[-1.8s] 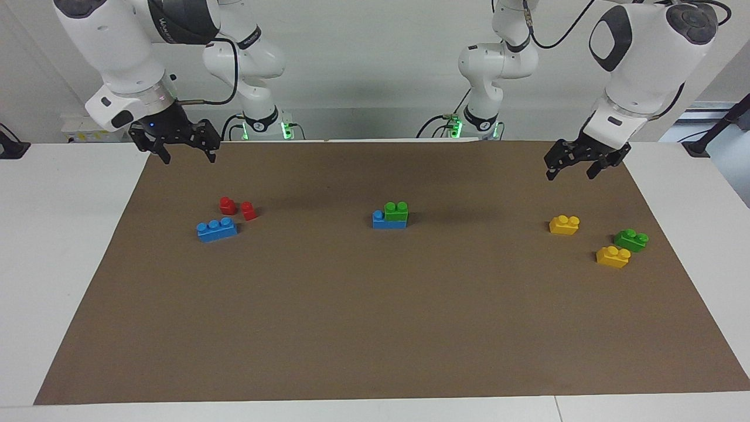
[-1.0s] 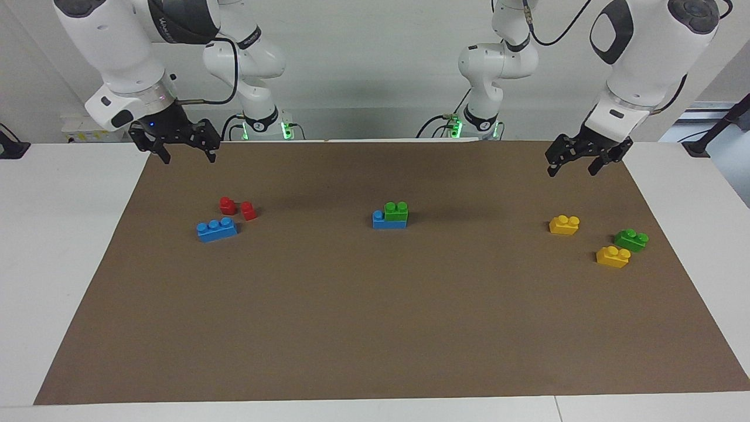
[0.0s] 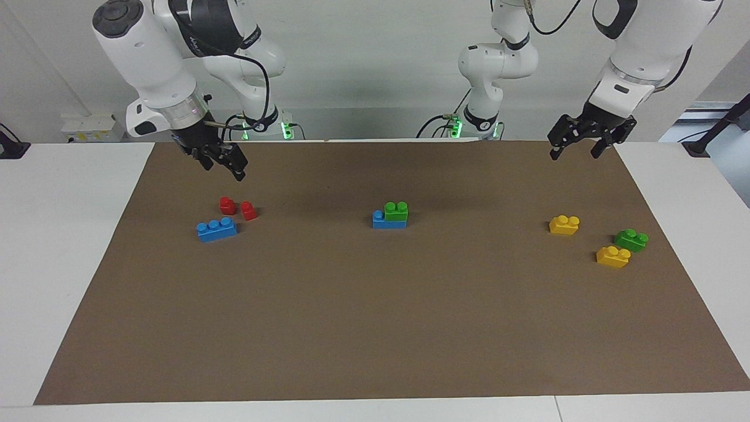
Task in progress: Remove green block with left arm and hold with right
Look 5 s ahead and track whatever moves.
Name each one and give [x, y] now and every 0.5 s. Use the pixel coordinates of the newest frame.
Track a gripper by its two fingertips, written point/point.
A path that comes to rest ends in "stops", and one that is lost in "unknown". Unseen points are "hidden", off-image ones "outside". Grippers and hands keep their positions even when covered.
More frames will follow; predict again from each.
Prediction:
robot's left gripper: [556, 157]/[594, 154] [537, 160]/[568, 148] [508, 160]/[528, 139] [482, 163]/[489, 138] [465, 165]/[460, 139] [441, 178]/[432, 153] [417, 202]/[407, 178] [410, 214]/[401, 189] [408, 219]/[399, 195] stops
robot's right gripper: [212, 168]/[241, 178] [260, 175]/[282, 192] [294, 176]/[311, 195] [313, 182]/[327, 201] [333, 183]/[344, 203] [355, 183]/[363, 206] [355, 185]/[361, 209] [358, 186]/[360, 211] [356, 189]/[357, 214] [362, 192]/[362, 217] [364, 200]/[364, 224]

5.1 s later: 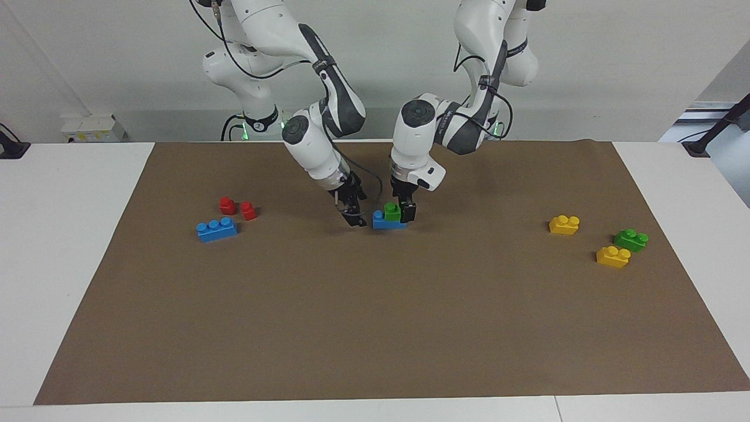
green block: [396, 211] [396, 211] [396, 211] [396, 211] [396, 211] [396, 210] [396, 210] [401, 210] [425, 211] [455, 214] [498, 220]
robot's left gripper: [404, 223]/[396, 198] [404, 223]/[396, 198] [404, 223]/[396, 198] [404, 223]/[396, 198] [404, 223]/[396, 198] [403, 222]/[396, 201] [401, 218]/[398, 209] [406, 217]/[402, 208] [432, 215]/[427, 205] [464, 223]/[460, 213] [509, 230]/[507, 220]
robot's right gripper: [364, 200]/[364, 225] [365, 203]/[367, 227] [372, 205]/[374, 229] [374, 208]/[376, 231] [376, 217]/[377, 226] [376, 217]/[377, 226] [376, 217]/[377, 226] [376, 219]/[377, 228] stops

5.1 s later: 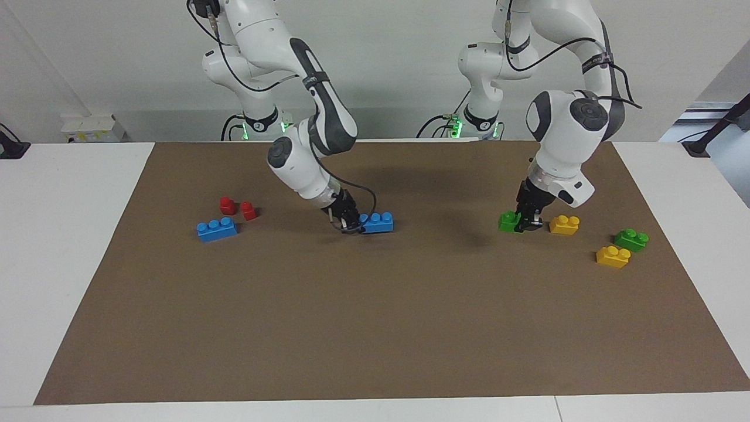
green block: [510, 222] [533, 224] [545, 234] [546, 241] [543, 246] [543, 250] [545, 250] stops
long blue block: [376, 223] [310, 225] [274, 232] [260, 242] [256, 247] stops
robot's left gripper: [520, 231]/[518, 221] [542, 234]/[543, 224] [555, 244]/[556, 235] [554, 250]/[556, 241] [551, 254]/[552, 245] [550, 259]/[552, 251] [551, 264]/[554, 248] [555, 268]/[559, 245] [555, 268]/[559, 245] [557, 259]/[565, 236] [564, 237]/[579, 216]
robot's right gripper: [361, 222]/[362, 231] [296, 226]/[298, 235] [254, 233]/[255, 242] [247, 243]/[247, 253] [243, 246]/[243, 256] [243, 239]/[244, 261] [238, 230]/[240, 256] [211, 209]/[225, 231] [174, 179]/[207, 186] [167, 158]/[206, 156] [177, 157]/[217, 154]

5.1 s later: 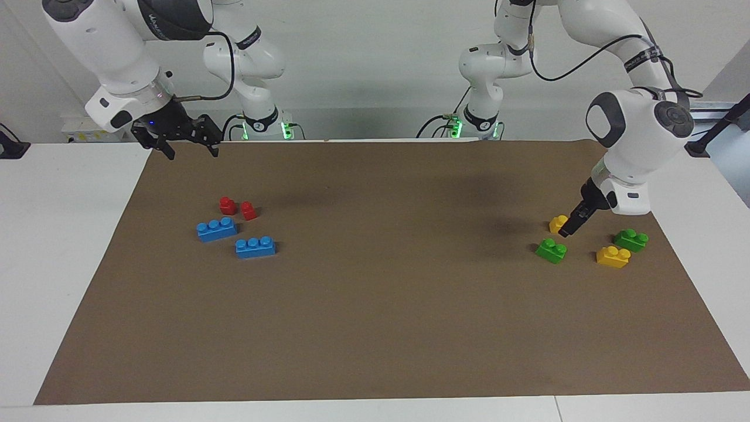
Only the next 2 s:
robot's left gripper: [565, 233]/[581, 213] [571, 201]/[599, 191] [570, 162]/[606, 158] stops

